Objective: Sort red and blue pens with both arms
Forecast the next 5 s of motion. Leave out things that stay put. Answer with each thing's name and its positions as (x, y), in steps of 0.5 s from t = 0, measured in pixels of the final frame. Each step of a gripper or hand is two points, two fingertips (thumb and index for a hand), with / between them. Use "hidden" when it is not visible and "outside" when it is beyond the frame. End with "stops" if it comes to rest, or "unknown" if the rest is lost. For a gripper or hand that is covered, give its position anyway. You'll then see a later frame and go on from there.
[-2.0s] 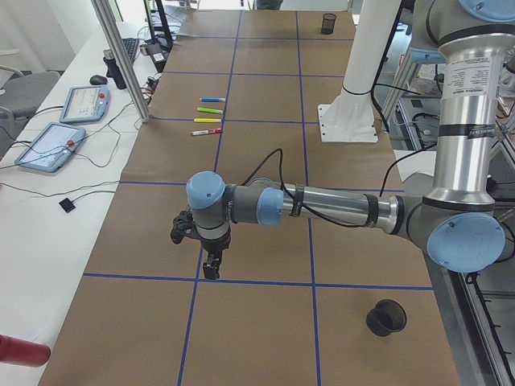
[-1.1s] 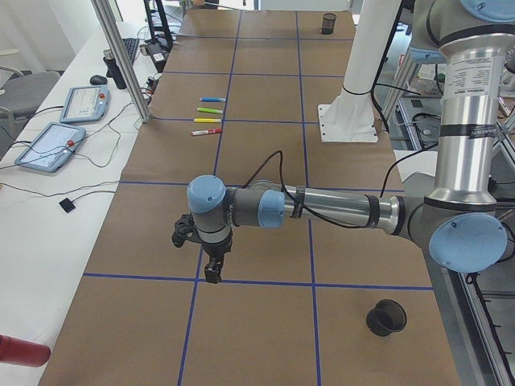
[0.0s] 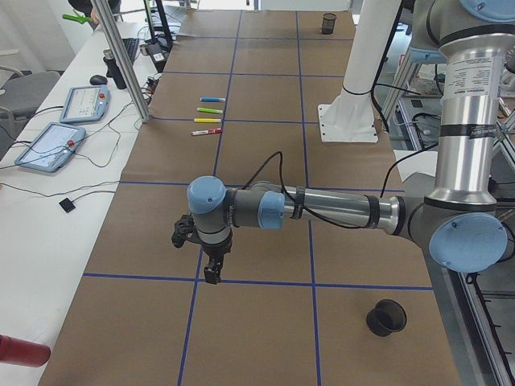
hand on the left: outside outside (45, 53)/(42, 57) (65, 62)/(66, 65) (85, 70)/(90, 74) (95, 74)/(101, 79) stops
hand on the right: (92, 20)/(96, 24) (88, 33)/(92, 36) (84, 45)/(89, 48) (87, 42)/(93, 44) (91, 40)/(98, 40) (99, 39)/(106, 38) (111, 40)/(117, 39) (121, 41)/(127, 41) (123, 43)/(129, 42) stops
robot's left gripper: (216, 280)/(226, 253) (213, 277)/(223, 250) (205, 266)/(215, 240) (183, 226)/(194, 203) (192, 170)/(200, 152) (207, 138)/(212, 124) (209, 129)/(212, 116) (210, 131)/(211, 118) (210, 137)/(211, 125) (212, 137)/(212, 127) (214, 136)/(214, 128)
robot's right gripper: (249, 11)/(251, 4) (247, 11)/(249, 5) (250, 14)/(253, 8) (247, 15)/(248, 10) (238, 18)/(240, 13) (229, 23)/(230, 17) (224, 34)/(225, 28) (222, 42)/(224, 35) stops

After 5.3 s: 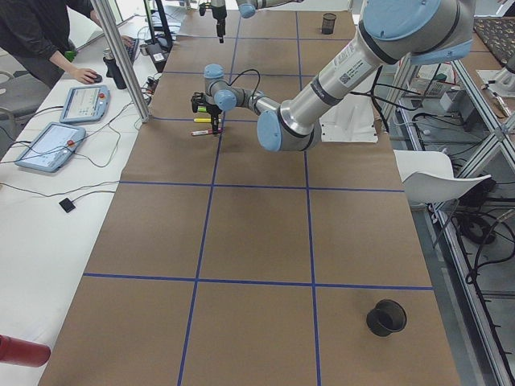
red and white marker pen: (207, 132) (207, 132) (205, 129) (197, 131) (186, 135) (178, 141) (176, 142) (179, 142) stops
hand on the right: (126, 43)/(133, 43) (126, 43)/(133, 43) (110, 43)/(116, 46) (104, 47)/(110, 51) (103, 51)/(108, 54) (96, 30)/(103, 28) stops
robot's left gripper: (215, 136)/(215, 128) (215, 134)/(215, 132) (213, 131)/(213, 129) (206, 130)/(205, 127) (193, 140)/(193, 138) (187, 144)/(187, 141) (186, 144)/(186, 141) (191, 146)/(191, 143) stops
robot's right gripper: (222, 46)/(224, 39) (222, 46)/(224, 39) (222, 46)/(224, 39) (220, 56)/(223, 48) (218, 77)/(221, 68) (217, 90)/(220, 80) (219, 96)/(221, 87) (218, 99)/(220, 89) (218, 101)/(219, 92) (220, 104)/(221, 95) (221, 105)/(221, 97)

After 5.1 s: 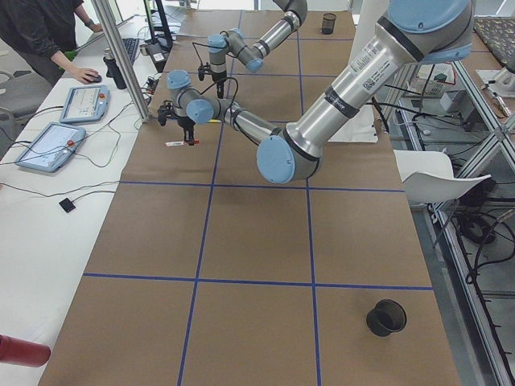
red and white marker pen: (182, 143) (182, 143) (182, 143) (181, 144) (178, 153) (174, 166) (175, 189) (176, 213) (191, 215) (193, 212) (192, 208)
blue marker pen: hidden hidden hidden (205, 84) (211, 69) (221, 44) (235, 33) (249, 24) (276, 13) (295, 8) (314, 4)
robot's left gripper: (192, 146)/(192, 143) (192, 146)/(192, 143) (192, 146)/(192, 143) (191, 146)/(191, 143) (191, 151)/(192, 148) (185, 169)/(187, 165) (177, 195)/(179, 192) (186, 221)/(189, 217) (201, 223)/(204, 219) (203, 218)/(206, 214) (202, 215)/(205, 211)
robot's right gripper: (221, 105)/(221, 97) (221, 104)/(221, 99) (220, 103)/(220, 101) (215, 94)/(215, 92) (221, 69)/(221, 67) (230, 48)/(229, 46) (242, 38)/(241, 36) (258, 26)/(258, 24) (283, 15)/(282, 14) (305, 7)/(304, 6) (322, 3)/(321, 2)

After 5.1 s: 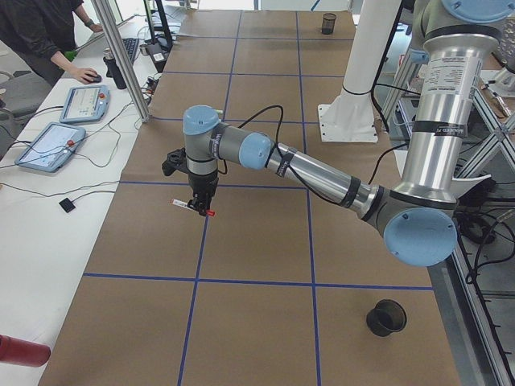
red and white marker pen: (192, 207) (192, 203) (192, 198) (192, 196) (192, 194) (195, 196) (211, 213) (226, 229) (245, 249) (270, 275) (291, 291)
blue marker pen: (316, 3) (323, 4) (330, 5) (331, 10) (329, 18) (328, 23) stops
hand on the right: (97, 31)/(103, 31) (97, 31)/(103, 31) (97, 31)/(103, 31) (97, 31)/(103, 31) (97, 31)/(103, 31) (97, 31)/(103, 30) (96, 29)/(103, 28) (96, 28)/(102, 27) (97, 33)/(103, 34) (100, 50)/(105, 53) (101, 55)/(105, 59)
robot's left gripper: (202, 215)/(205, 211) (201, 210)/(204, 207) (200, 206)/(203, 202) (201, 203)/(204, 199) (201, 201)/(204, 198) (201, 201)/(204, 198) (212, 209)/(214, 205) (236, 233)/(238, 228) (261, 260)/(262, 256) (284, 281)/(285, 275) (300, 294)/(300, 288)
robot's right gripper: (324, 2)/(323, 2) (335, 3)/(335, 2) (339, 4)/(339, 3) (339, 5)/(339, 4) (338, 6)/(339, 3) (332, 7)/(333, 1) (316, 8)/(315, 1) (293, 8)/outside (278, 9)/(279, 1) (266, 9)/(268, 2) (263, 11)/(265, 4)

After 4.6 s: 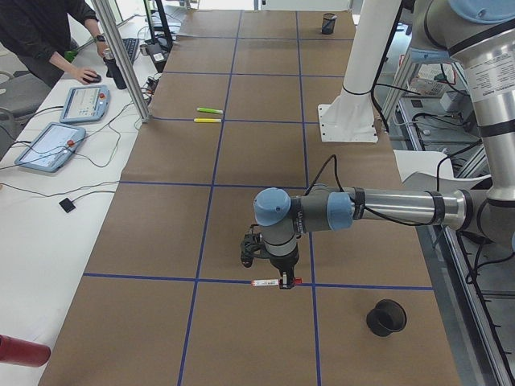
red and white marker pen: (277, 282) (297, 295) (322, 305) (352, 310) hidden hidden hidden (389, 302) (389, 308) (389, 314) (389, 318)
hand on the right: (101, 55)/(105, 59) (101, 55)/(105, 59) (101, 55)/(105, 59) (99, 55)/(104, 59) (92, 59)/(98, 64) stops
robot's left gripper: (289, 285)/(289, 280) (306, 297)/(305, 291) (337, 309)/(336, 303) (380, 304)/(377, 298) (396, 281)/(391, 276) (400, 281)/(395, 277) (404, 279)/(398, 276) (405, 279)/(399, 276) (407, 282)/(401, 279) (406, 285)/(400, 283) (412, 294)/(387, 284)

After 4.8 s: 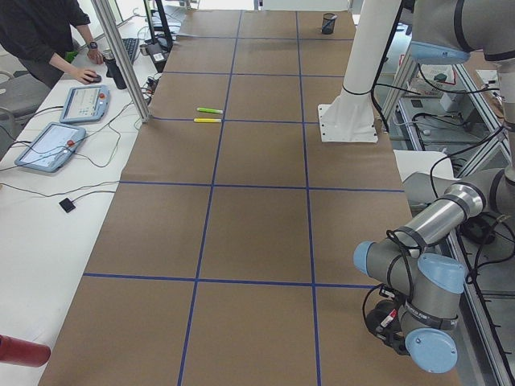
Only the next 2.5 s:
hand on the left: (93, 73)/(97, 78) (93, 73)/(97, 78) (93, 73)/(97, 78) (79, 73)/(82, 79) (49, 74)/(50, 81) (18, 75)/(18, 83)
hand on the right: (91, 60)/(97, 64) (91, 60)/(97, 64) (91, 60)/(97, 64) (91, 56)/(98, 60) (91, 48)/(98, 52) (91, 41)/(98, 45)
robot's left gripper: (410, 290)/(394, 284) (404, 303)/(372, 287) (348, 323)/(322, 295) (278, 316)/(267, 281) (231, 271)/(231, 241) (222, 257)/(225, 229)
robot's right gripper: (262, 11)/(263, 5) (261, 11)/(262, 5) (260, 10)/(260, 5) (255, 11)/(255, 5) (248, 16)/(249, 10) (250, 19)/(250, 13)

